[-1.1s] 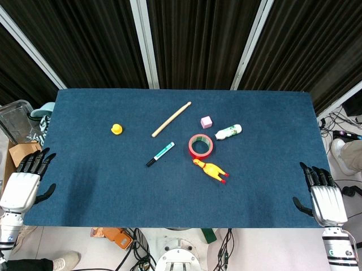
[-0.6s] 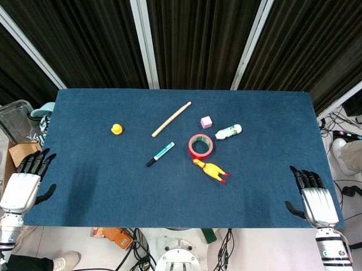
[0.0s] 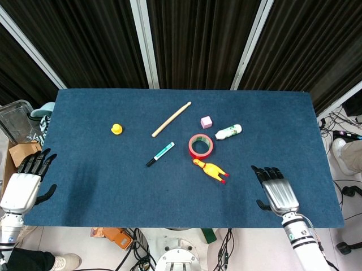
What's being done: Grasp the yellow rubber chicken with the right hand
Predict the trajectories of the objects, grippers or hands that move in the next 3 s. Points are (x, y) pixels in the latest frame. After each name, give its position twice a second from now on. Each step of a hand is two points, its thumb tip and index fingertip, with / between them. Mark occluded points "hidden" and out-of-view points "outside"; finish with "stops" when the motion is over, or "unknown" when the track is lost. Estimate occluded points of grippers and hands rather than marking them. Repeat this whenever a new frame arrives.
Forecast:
right robot hand: (258, 201)/(252, 167) (237, 199)/(230, 164) (231, 194)/(225, 159) (223, 190)/(218, 156) (216, 188)/(211, 157) (211, 181)/(208, 163) (208, 172)/(207, 163)

